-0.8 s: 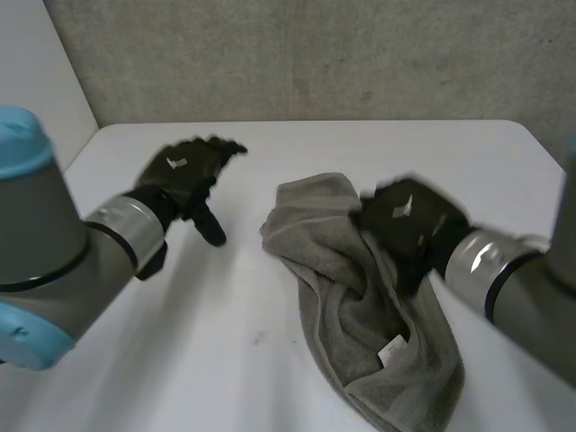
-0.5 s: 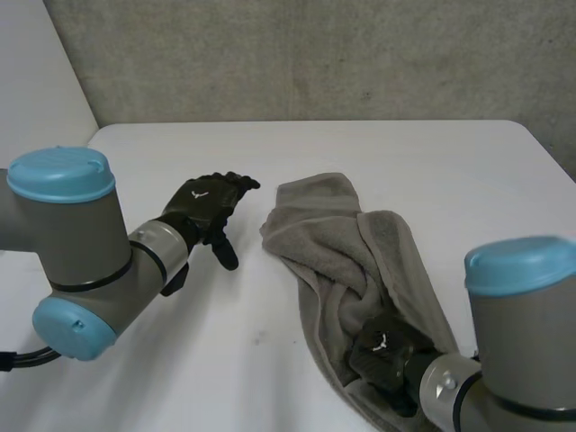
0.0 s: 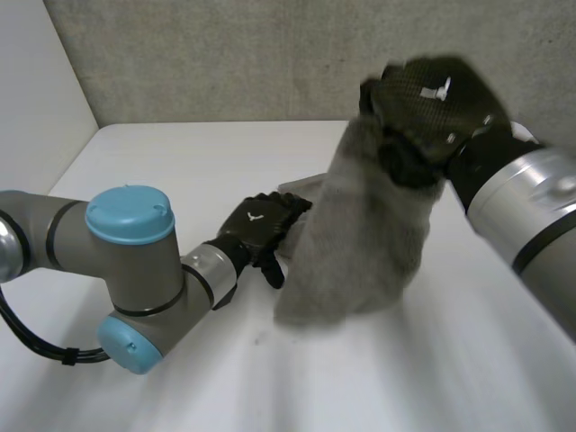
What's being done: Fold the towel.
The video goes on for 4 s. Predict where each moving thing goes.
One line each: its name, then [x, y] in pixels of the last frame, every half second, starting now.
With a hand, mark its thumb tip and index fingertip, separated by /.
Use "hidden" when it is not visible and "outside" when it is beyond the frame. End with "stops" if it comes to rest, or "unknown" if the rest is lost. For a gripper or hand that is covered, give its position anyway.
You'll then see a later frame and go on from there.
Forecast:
gray towel: [355, 220] [405, 182] [424, 161] [316, 235] [257, 193] [267, 144] [279, 203] [287, 234] [288, 234]
left hand: [278, 284]/[311, 205] [289, 299]/[320, 228] [272, 251]/[291, 207] [192, 252]/[209, 226] [148, 173]/[161, 148] [165, 149]/[173, 126] [173, 221]/[186, 187] [154, 281]/[175, 235] [153, 292]/[174, 246]
right hand: [387, 162]/[367, 117] [483, 75]/[475, 40] [539, 38]/[534, 6] [474, 179]/[459, 150] [423, 141]/[407, 115] [409, 129]/[394, 100] [421, 229]/[402, 197] [449, 251]/[436, 224] [456, 250]/[446, 226]

